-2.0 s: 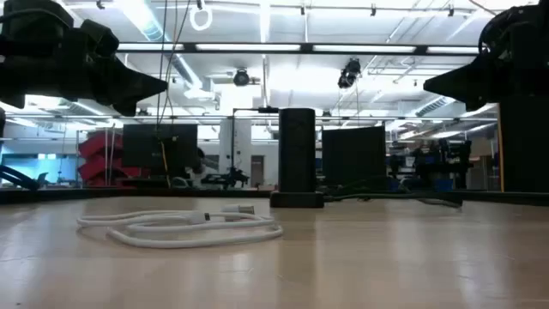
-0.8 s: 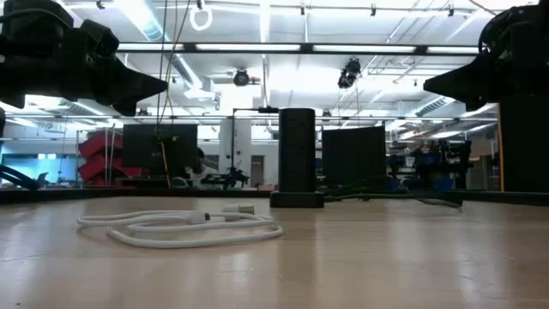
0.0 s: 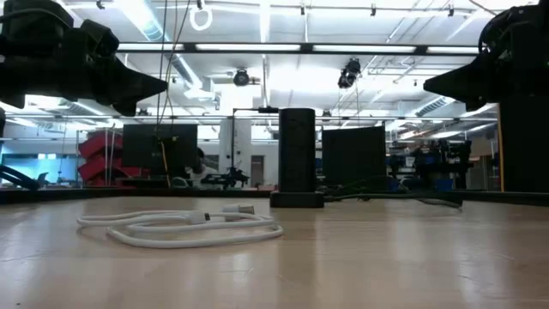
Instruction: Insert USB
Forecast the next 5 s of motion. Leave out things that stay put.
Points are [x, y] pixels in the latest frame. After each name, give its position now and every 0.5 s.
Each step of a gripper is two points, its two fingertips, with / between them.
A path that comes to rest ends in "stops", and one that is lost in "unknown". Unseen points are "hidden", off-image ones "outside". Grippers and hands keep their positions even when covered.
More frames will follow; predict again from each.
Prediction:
robot's left gripper: [168, 87]/[167, 86] [168, 87]/[167, 86] [168, 87]/[167, 86] [168, 86]/[167, 86] outside [130, 49]/[129, 48] outside outside outside outside outside

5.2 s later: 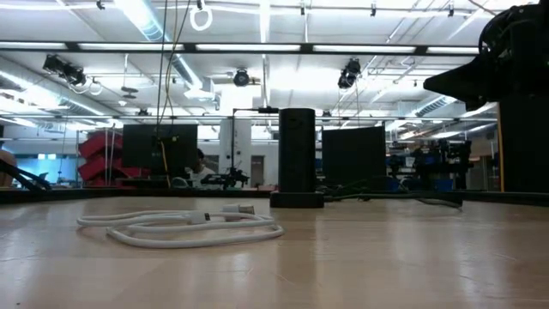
white USB wall charger: hidden [75, 207] [77, 207] [77, 207] [84, 206] [194, 123] [252, 71] [273, 75] [284, 88] [284, 99] [296, 102]
robot's left gripper: outside outside [53, 164]/[32, 168] [98, 192]/[55, 196] [96, 216]/[72, 222] [207, 111]/[202, 123] [242, 68]/[242, 80] [272, 89]/[272, 106] [277, 80]/[277, 97] [281, 90]/[282, 107] [278, 79]/[280, 103]
robot's right gripper: [424, 83]/[424, 84] [425, 80]/[424, 82] [424, 77]/[424, 79] [424, 77]/[424, 79] [424, 77]/[424, 79] [432, 26]/[431, 29] [416, 51]/[415, 54] [342, 78]/[342, 83] [282, 92]/[287, 101] [276, 82]/[281, 94] [280, 95]/[282, 101]

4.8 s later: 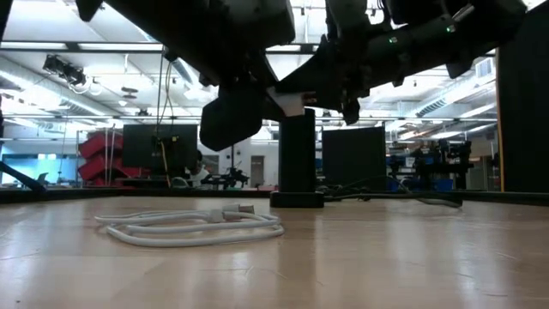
white USB wall charger: [286, 101] [312, 104] [355, 149] [396, 179] [396, 197] stops
robot's left gripper: [282, 89]/[283, 106] [238, 22]/[245, 47] [219, 77]/[212, 77] [210, 137]/[203, 125] [199, 159]/[190, 150] [187, 180]/[181, 173] [203, 174]/[199, 169] [212, 171]/[208, 165] stops
robot's right gripper: [278, 94]/[280, 100] [306, 94]/[307, 100] [349, 144]/[349, 146] [389, 172]/[389, 173] [389, 185]/[389, 185] [365, 128]/[365, 133] [299, 89]/[299, 96] [268, 127]/[270, 131] [245, 144]/[248, 146] [229, 167]/[231, 167] [225, 165]/[227, 165]

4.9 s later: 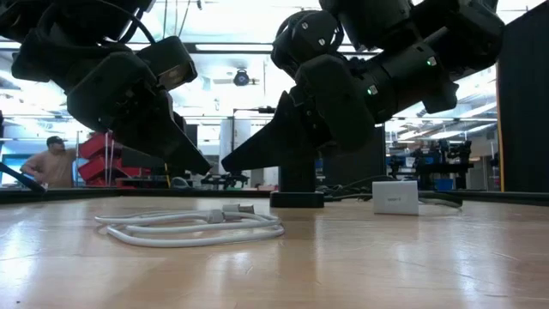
white USB cable: [191, 227] [191, 227] [191, 227] [192, 227] [196, 225] [206, 217] [192, 204] [194, 173] [196, 146] [195, 146] [198, 150]
robot's left gripper: [211, 173]/[207, 169] [208, 176]/[204, 174] [209, 174]/[205, 172] [209, 174]/[205, 172] [209, 175]/[204, 173] [218, 164]/[212, 161] [224, 110]/[214, 97] [194, 44]/[169, 13] [155, 81]/[128, 64] [169, 141]/[150, 144] [162, 181]/[146, 191]
robot's right gripper: [225, 164]/[227, 164] [234, 182]/[236, 181] [241, 194]/[242, 192] [243, 211]/[244, 207] [239, 216]/[240, 215] [234, 195]/[234, 195] [229, 171]/[229, 171] [245, 76]/[245, 76] [260, 46]/[260, 46] [259, 44]/[259, 44] [256, 42]/[256, 42]

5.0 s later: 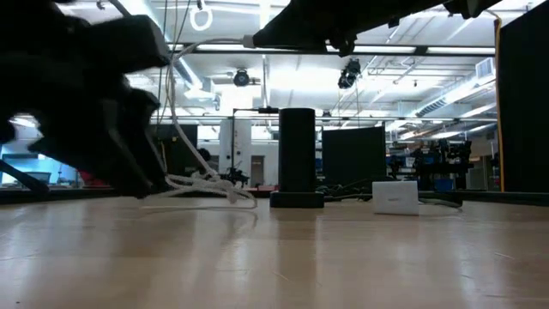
white USB cable: [198, 150] [201, 154] [180, 143] [159, 131] [153, 124] [158, 121] [165, 124] [185, 133] [218, 145] [227, 136] [207, 99]
robot's left gripper: [162, 181]/[146, 191] [186, 203]/[175, 215] [162, 197]/[162, 197] [111, 50]/[111, 50] [137, 100]/[137, 100] [116, 157]/[116, 157] [121, 176]/[121, 176] [103, 194]/[103, 194] [145, 136]/[145, 136] [147, 94]/[147, 94] [139, 13]/[139, 13]
robot's right gripper: [256, 42]/[256, 42] [255, 41]/[255, 41] [256, 39]/[256, 39] [261, 59]/[261, 59] outside outside [314, 3]/[314, 3] [331, 16]/[331, 16] [310, 29]/[310, 29] [311, 44]/[311, 44] outside

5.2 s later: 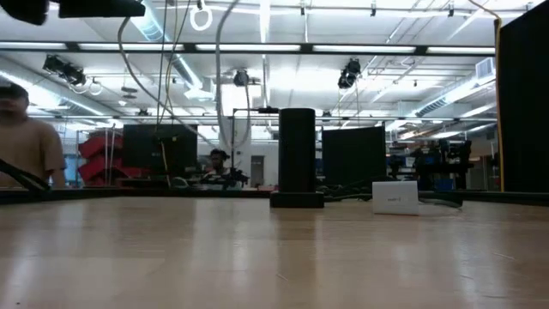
white USB cable: [197, 82] [229, 96] [202, 130] [230, 125] [242, 135] [266, 150] [263, 155] [239, 155] [203, 173] [171, 191] [171, 192]
robot's left gripper: [144, 10]/[144, 10] [156, 66]/[156, 66] [133, 143]/[133, 143] [124, 155]/[124, 155] [116, 164]/[116, 166] [133, 137]/[128, 152] [259, 26]/outside [287, 69]/[297, 47] [212, 81]/[219, 69] [202, 65]/[199, 46] [152, 115]/[143, 103]
robot's right gripper: outside outside outside outside [398, 10]/[398, 10] [395, 18]/[395, 18] [353, 30]/[353, 30] [283, 23]/[283, 23] outside [276, 37]/[276, 37] [272, 64]/[274, 67]

